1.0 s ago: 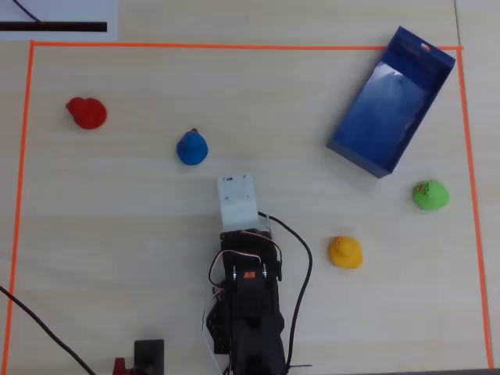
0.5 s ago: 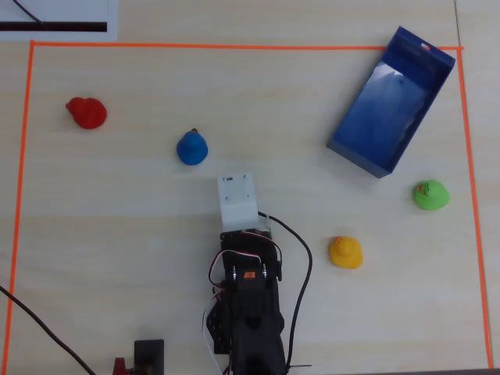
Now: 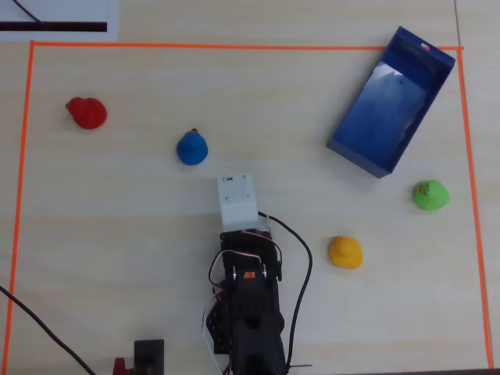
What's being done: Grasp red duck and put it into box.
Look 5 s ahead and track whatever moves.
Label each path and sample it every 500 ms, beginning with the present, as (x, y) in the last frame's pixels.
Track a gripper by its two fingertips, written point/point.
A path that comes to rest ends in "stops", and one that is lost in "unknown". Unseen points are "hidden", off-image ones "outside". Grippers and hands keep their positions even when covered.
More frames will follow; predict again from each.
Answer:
gripper: (245, 233)/(244, 233) (245, 233)/(244, 233) (245, 233)/(244, 233) (245, 233)/(244, 233) (243, 233)/(243, 233) (238, 232)/(238, 232) (175, 160)/(156, 168) (106, 112)/(76, 128) (93, 98)/(61, 114) (90, 93)/(61, 108) (90, 94)/(70, 105)

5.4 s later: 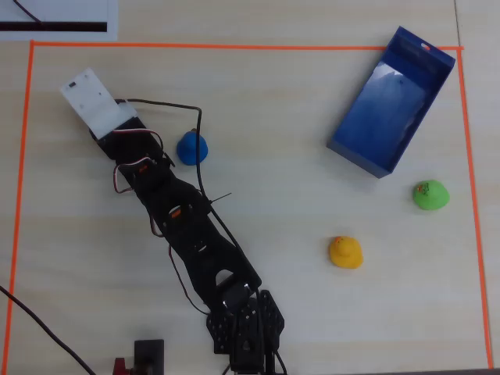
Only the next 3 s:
gripper: (97, 92)/(92, 95) (204, 58)/(198, 57) (407, 102)/(403, 97) (403, 93)/(399, 89) (405, 101)/(393, 89) (389, 65)/(389, 65) (262, 193)/(262, 193)

